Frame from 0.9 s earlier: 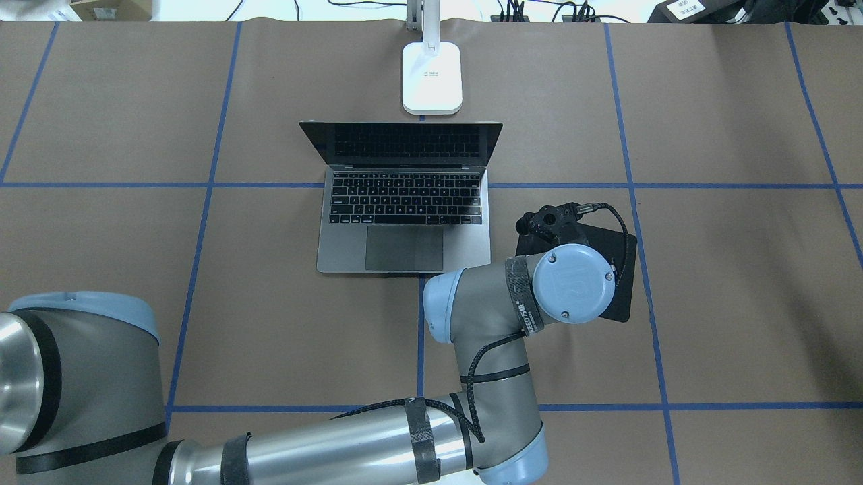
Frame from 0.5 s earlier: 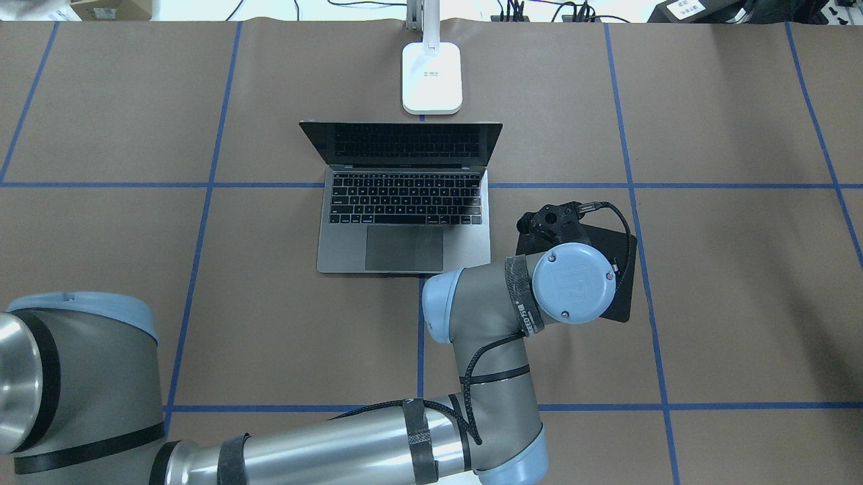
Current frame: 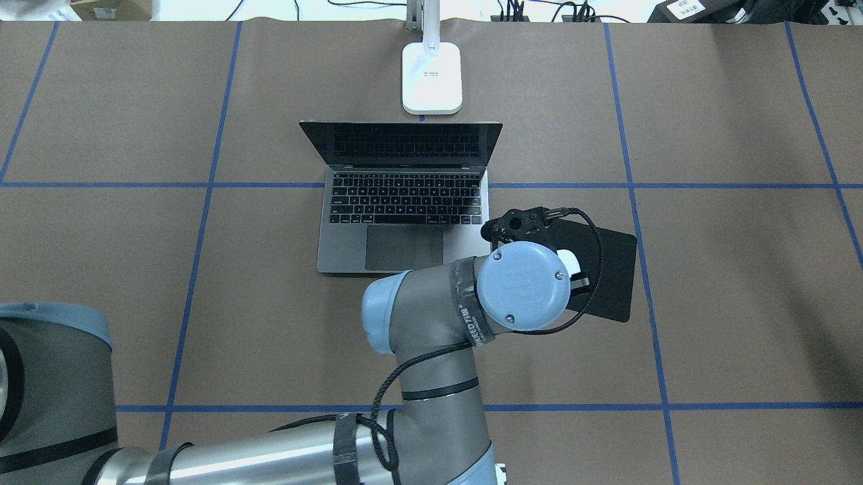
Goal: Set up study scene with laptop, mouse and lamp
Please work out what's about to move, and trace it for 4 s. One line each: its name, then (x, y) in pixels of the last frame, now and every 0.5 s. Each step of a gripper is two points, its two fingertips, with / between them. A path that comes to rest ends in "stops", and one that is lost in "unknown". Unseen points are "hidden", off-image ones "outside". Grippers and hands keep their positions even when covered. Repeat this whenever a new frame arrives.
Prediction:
robot's left gripper: (513, 303)/(568, 290) (426, 309)/(484, 302) (347, 294)/(406, 290) (276, 280)/(334, 278) (195, 256)/(253, 258) (95, 222)/(153, 230) (13, 195)/(71, 207) outside outside

